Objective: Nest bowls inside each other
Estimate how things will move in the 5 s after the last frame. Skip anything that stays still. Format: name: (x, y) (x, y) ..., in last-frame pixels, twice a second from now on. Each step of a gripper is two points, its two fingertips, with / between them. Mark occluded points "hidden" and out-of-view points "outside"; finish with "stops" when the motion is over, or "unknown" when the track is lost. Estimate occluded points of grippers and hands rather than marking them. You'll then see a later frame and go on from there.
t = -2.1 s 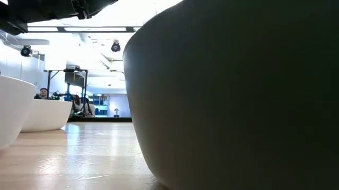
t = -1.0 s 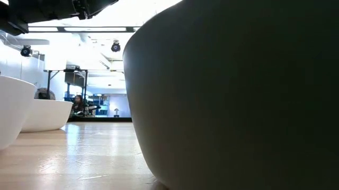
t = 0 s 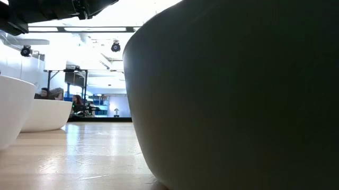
robot's right gripper: (235, 53)/(231, 54) (235, 57)/(234, 57) (238, 57)/(229, 58) (236, 51)/(229, 52) (236, 46)/(235, 47) (235, 60)/(235, 60) (238, 65)/(236, 65) (238, 64)/(232, 64) outside/(239, 2) outside outside

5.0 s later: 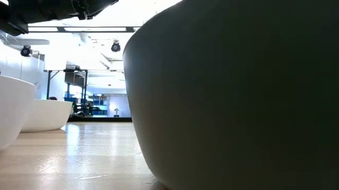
dark gray bowl: (254, 92) (246, 90) (254, 77) (253, 91) (245, 94) (240, 101) (225, 94) (183, 18) (200, 29) (218, 40) (217, 57)
robot's right gripper: outside outside (317, 3)/(317, 3) (322, 23)/(322, 23) (319, 89)/(319, 89) (310, 88)/(303, 88) (293, 83)/(293, 83) outside (243, 20)/(243, 20) (240, 33)/(240, 33) (237, 47)/(237, 47)

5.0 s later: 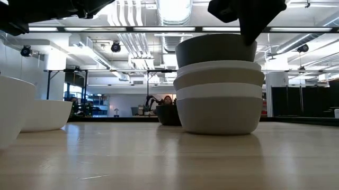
dark gray bowl: (217, 57) (219, 62) (219, 64) (218, 66) (218, 67) stops
robot's left gripper: outside outside outside outside outside outside outside outside outside outside (118, 2)/(117, 1)
robot's right gripper: (237, 47)/(237, 47) (241, 52)/(241, 52) (240, 56)/(240, 56) (240, 56)/(240, 56) (241, 55)/(235, 57) (239, 52)/(235, 53) (238, 53)/(237, 54) (226, 30)/(219, 33) (194, 34)/(191, 37) (193, 73)/(189, 74) (187, 100)/(181, 102)

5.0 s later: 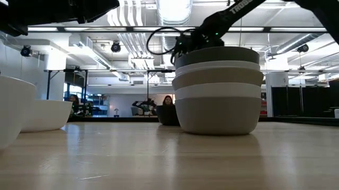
black bowl: (175, 115) (175, 115) (175, 115) (175, 115) (177, 113) (185, 84) (199, 51) (212, 30) (215, 49) (216, 56) (217, 61)
robot's right gripper: (187, 101)/(180, 103) (183, 104)/(181, 105) (186, 105)/(185, 106) (187, 108)/(184, 108) (187, 106)/(187, 106) (188, 76)/(188, 76) (207, 43)/(207, 43) (229, 13)/(229, 13) (230, 34)/(230, 34) (231, 42)/(231, 42) (232, 44)/(232, 44)

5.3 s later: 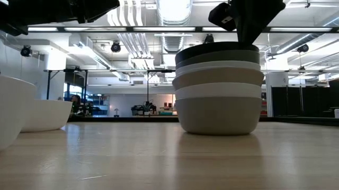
cream white bowl: (39, 116) (39, 116) (39, 116) (39, 116) (39, 116) (39, 116) (45, 116) (81, 93) (133, 40) (179, 8) (206, 24)
robot's left gripper: (118, 2)/(117, 1) (118, 2)/(117, 1) (118, 2)/(118, 2) (125, 10)/(124, 8) (79, 62)/(74, 61) (65, 96)/(57, 97) (71, 113)/(66, 112) (90, 98)/(90, 98) (152, 44)/(152, 44) (177, 10)/(177, 10) (207, 44)/(207, 44)
robot's right gripper: (234, 50)/(234, 50) (236, 48)/(231, 50) (248, 7)/(242, 12) outside outside outside outside outside outside (266, 3)/(262, 5) (269, 7)/(265, 9)

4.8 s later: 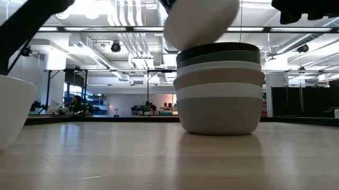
cream white bowl: (201, 17) (213, 35) (213, 51) (213, 54) stops
robot's left gripper: (197, 34)/(197, 34) (206, 54)/(206, 54) (206, 57)/(205, 54) (207, 25)/(203, 18) (237, 27)/(237, 26) (253, 33)/(253, 32) (255, 37)/(255, 36) (248, 37)/(248, 36) (132, 19)/(131, 18) (33, 56)/(25, 49) (10, 107)/outside
robot's right gripper: (268, 5)/(265, 7) (270, 9)/(266, 11) (270, 9)/(266, 11) (270, 11)/(266, 13) (270, 12)/(266, 14) (270, 12)/(266, 14) (270, 12)/(266, 14) (270, 11)/(266, 13) (270, 15)/(266, 17) (270, 13)/(266, 15) (269, 12)/(266, 14)

